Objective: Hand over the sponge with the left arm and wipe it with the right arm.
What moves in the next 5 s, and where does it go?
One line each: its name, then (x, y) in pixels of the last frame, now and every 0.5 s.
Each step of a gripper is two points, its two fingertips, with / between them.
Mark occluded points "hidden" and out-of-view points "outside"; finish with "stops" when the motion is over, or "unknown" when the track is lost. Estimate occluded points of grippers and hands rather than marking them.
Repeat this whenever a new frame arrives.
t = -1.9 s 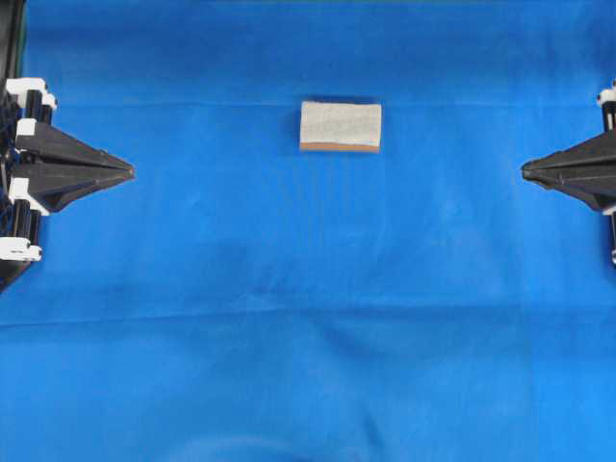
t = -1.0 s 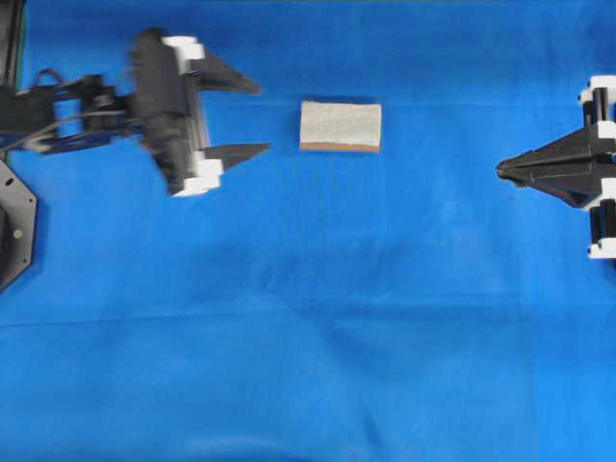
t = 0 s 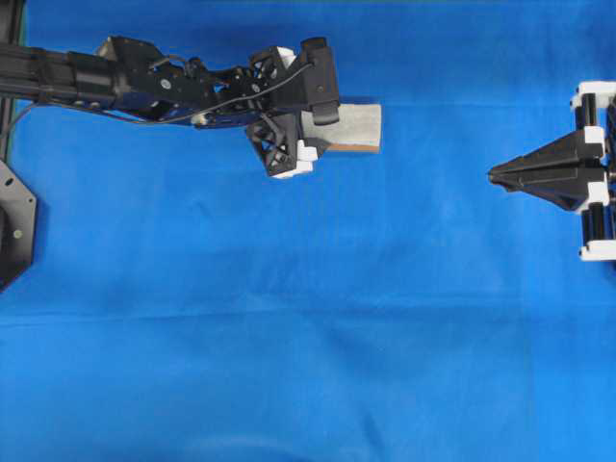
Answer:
grey and orange sponge: (341, 126) (344, 141) (347, 156) (349, 182) (349, 205) (349, 205) (349, 204) (348, 201) (346, 199) (343, 200) (343, 189)
robot's left gripper: (325, 97)/(334, 155) (327, 108)/(333, 147) (330, 120)/(332, 142) (329, 191)/(329, 212) (329, 193)/(328, 215) (329, 194)/(328, 215) (329, 192)/(328, 214) (328, 192)/(327, 212) (327, 175)/(325, 229) (287, 147)/(284, 221) (233, 129)/(231, 208)
robot's right gripper: (500, 185)/(498, 164) (498, 187)/(496, 165) (496, 182)/(495, 161) (486, 174)/(486, 154) (439, 183)/(439, 162) (376, 222)/(380, 150) (345, 233)/(350, 166) (342, 225)/(345, 175) (347, 214)/(350, 177) (353, 204)/(357, 169) (350, 226)/(353, 195)

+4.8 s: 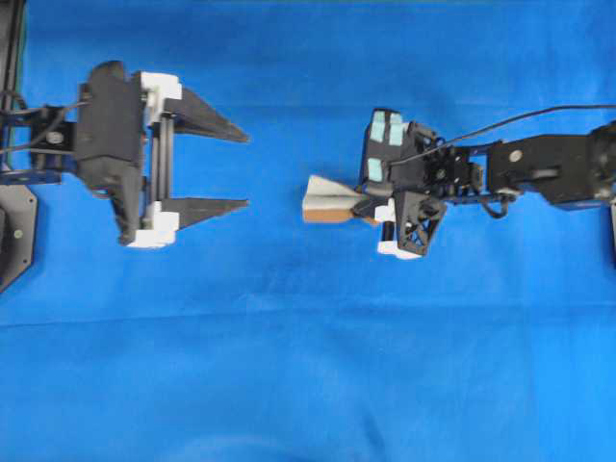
grey and orange sponge: (341, 201) (346, 170) (350, 138) (345, 164) (335, 227) (349, 175) (351, 139) (341, 208) (337, 255) (342, 195) (342, 193)
robot's left gripper: (249, 134)/(248, 212) (227, 127)/(225, 207) (227, 128)/(225, 208) (226, 128)/(225, 208) (226, 128)/(225, 208) stops
robot's right gripper: (351, 220)/(355, 188) (351, 211)/(355, 180) (366, 127)/(376, 102) (349, 190)/(355, 162) (350, 278)/(351, 248) (360, 177)/(367, 150) (365, 142)/(374, 115) (351, 265)/(351, 235) (351, 285)/(351, 254) (351, 202)/(357, 173) (350, 204)/(356, 176)

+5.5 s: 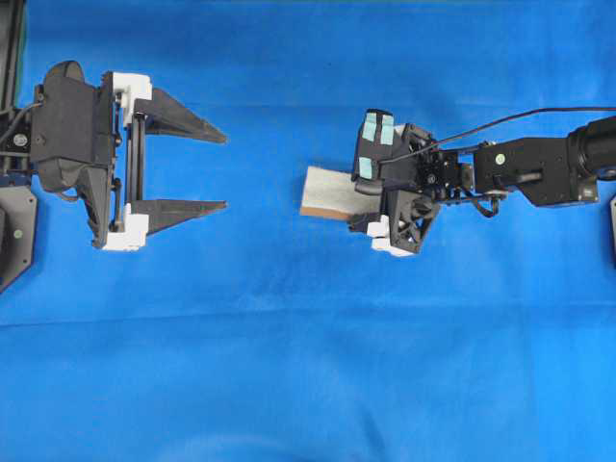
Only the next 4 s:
robot's left gripper: (226, 133)/(224, 212) (226, 134)/(224, 213) (226, 134)/(223, 213) (226, 134)/(223, 213) (176, 125)/(172, 207) (106, 131)/(100, 212) (86, 152)/(80, 225) stops
robot's right gripper: (348, 233)/(356, 177) (350, 228)/(357, 168) (367, 199)/(374, 129) (373, 198)/(380, 127) (428, 188)/(435, 112) (530, 184)/(536, 104) (542, 191)/(550, 119) stops

